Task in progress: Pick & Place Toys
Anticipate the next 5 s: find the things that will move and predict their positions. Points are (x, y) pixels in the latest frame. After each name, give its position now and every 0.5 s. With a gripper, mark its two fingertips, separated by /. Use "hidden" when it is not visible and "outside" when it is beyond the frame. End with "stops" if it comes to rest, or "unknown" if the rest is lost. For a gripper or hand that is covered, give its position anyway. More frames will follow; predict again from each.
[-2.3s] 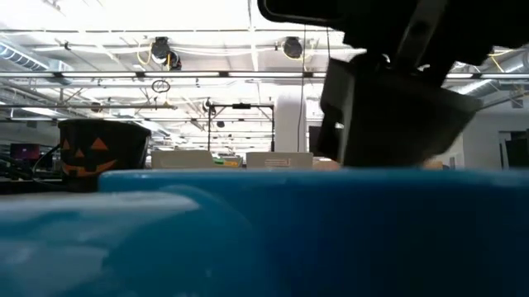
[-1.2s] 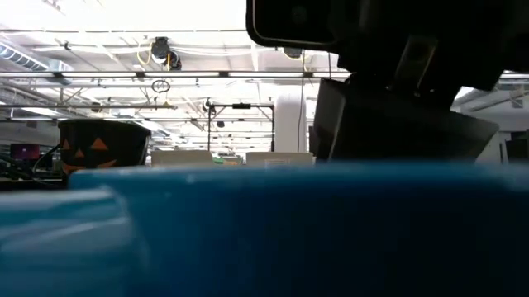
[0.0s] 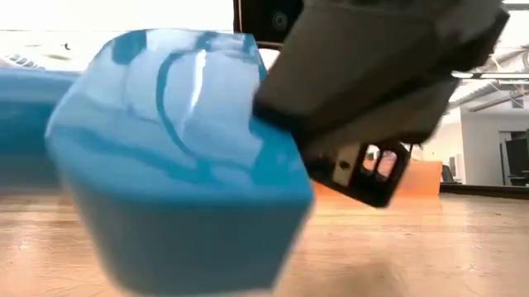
blue plastic toy: (157, 148) (169, 2) hidden hidden hidden hidden hidden hidden hidden hidden (216, 35)
robot's left gripper: outside outside outside outside outside outside outside outside outside outside (215, 19)/(220, 9)
robot's right gripper: (238, 50)/(238, 50) outside outside outside outside outside outside outside outside outside outside

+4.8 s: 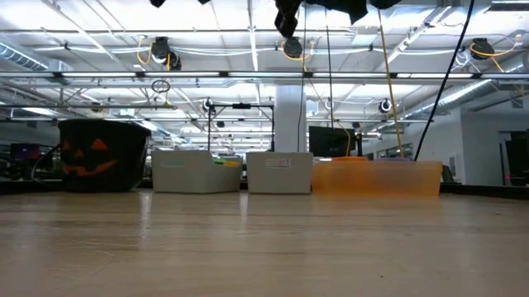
blue plastic toy: hidden (214, 67) (210, 127) (212, 149) (218, 157) stops
robot's left gripper: outside (216, 74)/(223, 67) (209, 132)/(217, 129) (209, 154)/(218, 153) (215, 159)/(224, 157) (211, 159)/(222, 158) (209, 156)/(226, 154) (221, 86)/(231, 76) outside outside (142, 6)/(142, 4)
robot's right gripper: outside outside/(310, 15) (342, 23)/(343, 41) (348, 36)/(350, 52) (347, 40)/(350, 55) (347, 39)/(350, 55) (347, 39)/(350, 55) (345, 32)/(348, 48) (375, 5)/(375, 6) (397, 21)/(397, 21) (412, 39)/(412, 39)

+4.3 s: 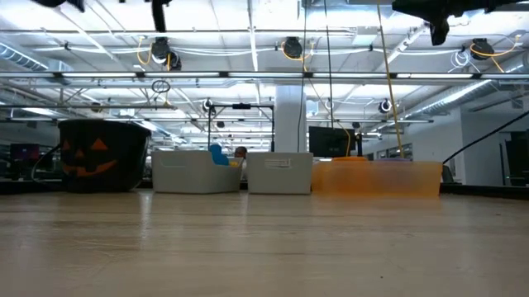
robot's left gripper: outside outside (119, 10)/(119, 10) (125, 28)/(125, 27) (141, 56)/(141, 56) (143, 90)/(143, 90) (143, 94)/(143, 92) (144, 91)/(144, 90) stops
robot's right gripper: (389, 7)/(389, 7) (411, 30)/(411, 30) (400, 58)/(400, 58) (395, 79)/(395, 79) (395, 88)/(395, 88) (396, 106)/(396, 106) (396, 111)/(396, 111) (396, 107)/(396, 107) stops

